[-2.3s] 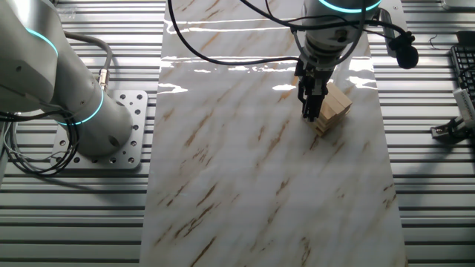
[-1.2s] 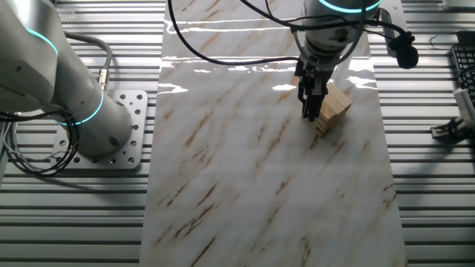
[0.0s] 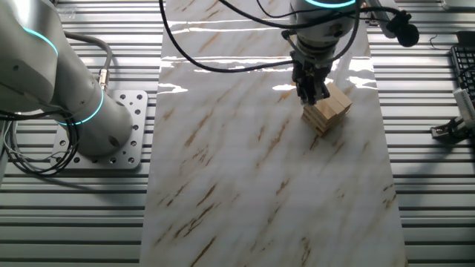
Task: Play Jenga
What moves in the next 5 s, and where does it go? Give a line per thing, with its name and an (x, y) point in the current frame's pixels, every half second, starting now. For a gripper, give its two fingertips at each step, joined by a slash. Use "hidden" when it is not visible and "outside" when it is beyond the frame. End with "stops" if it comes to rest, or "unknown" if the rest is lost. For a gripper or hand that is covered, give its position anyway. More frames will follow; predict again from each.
gripper: (301, 91)/(306, 103) (307, 95)/(307, 95) (315, 92)/(315, 92) (322, 91)/(322, 91) (333, 87)/(333, 87) (345, 82)/(345, 82) stops

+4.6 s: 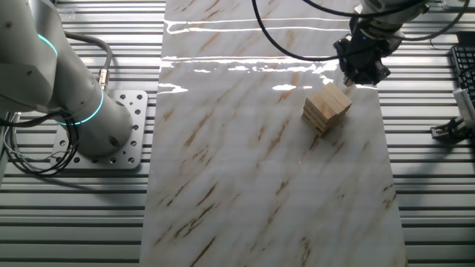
gripper: (348, 83)/(348, 83) (347, 82)/(347, 82) (347, 83)/(347, 83) (347, 82)/(347, 82) (358, 82)/(358, 82) (363, 80)/(363, 80) (362, 83)/(362, 83) (364, 84)/(364, 84) (362, 88)/(362, 88) (362, 91)/(362, 91) (360, 94)/(360, 94)

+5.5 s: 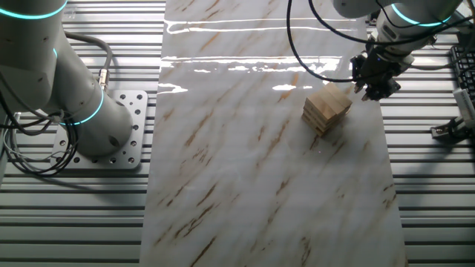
gripper: (360, 94)/(362, 96) (358, 94)/(364, 100) (358, 96)/(363, 101) (355, 95)/(365, 105) (353, 96)/(364, 106) (352, 96)/(363, 107) (350, 98)/(360, 109) (349, 99)/(359, 109) (347, 100)/(357, 110) (346, 101)/(356, 111) (347, 104)/(352, 110)

